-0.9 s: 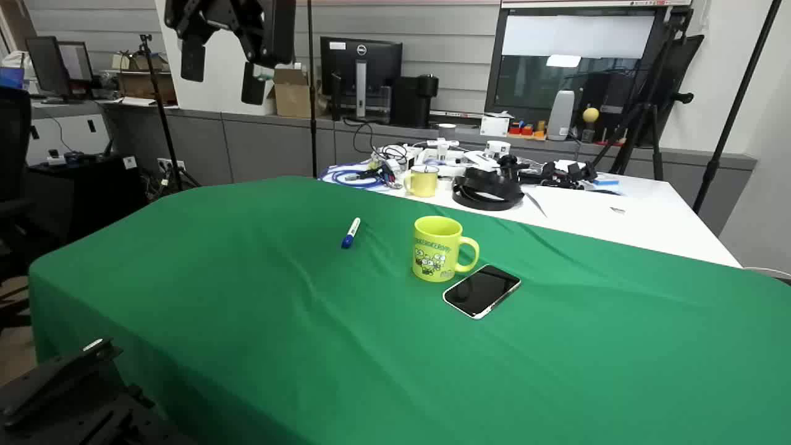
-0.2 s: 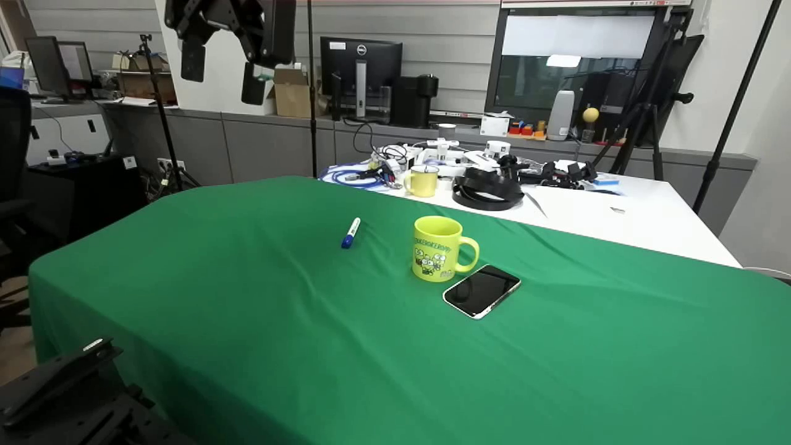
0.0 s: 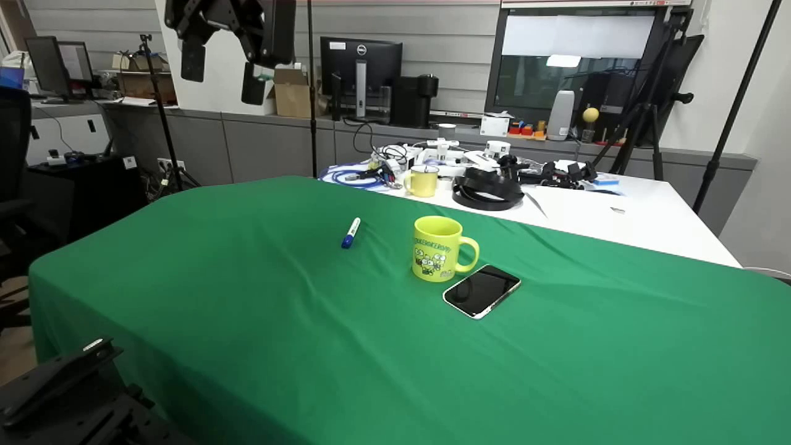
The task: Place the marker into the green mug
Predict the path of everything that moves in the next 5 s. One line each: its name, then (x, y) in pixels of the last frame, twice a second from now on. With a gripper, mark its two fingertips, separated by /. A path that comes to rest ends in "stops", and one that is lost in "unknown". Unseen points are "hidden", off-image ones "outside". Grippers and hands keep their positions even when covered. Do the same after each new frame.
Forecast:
gripper: (251, 101)/(196, 79) (301, 111)/(239, 100) (369, 120)/(312, 120) (387, 109)/(338, 109) (387, 110)/(339, 110) (365, 163)/(322, 163) (362, 223)/(321, 224) (373, 236)/(333, 236) (372, 235)/(333, 233) (370, 239)/(332, 235) (363, 239)/(325, 235)

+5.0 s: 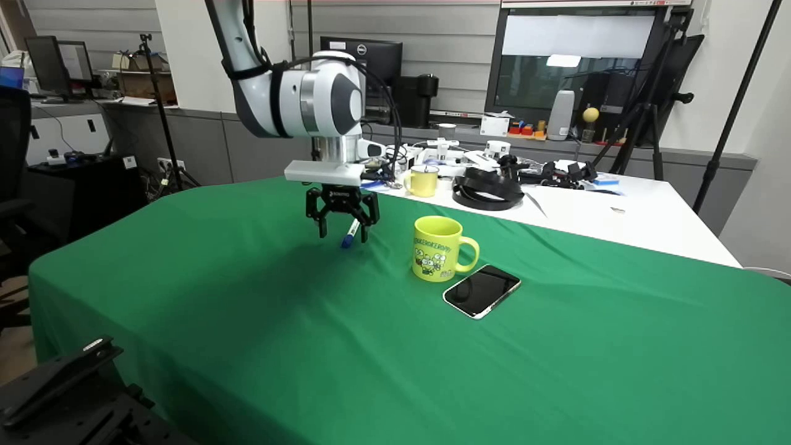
white marker with blue cap: (351, 234) (351, 234) (351, 234) (355, 232) (383, 198) (413, 170) (430, 169) (441, 175) (438, 186) (435, 210) (432, 231)
gripper: (363, 239)/(325, 235) (357, 244)/(329, 240) (348, 242)/(339, 241) (354, 238)/(346, 237) (376, 201)/(367, 200) (410, 156)/(400, 153) (425, 156)/(417, 152) (434, 162)/(428, 156) (430, 174)/(425, 168) (423, 193)/(419, 187) (421, 220)/(416, 209)

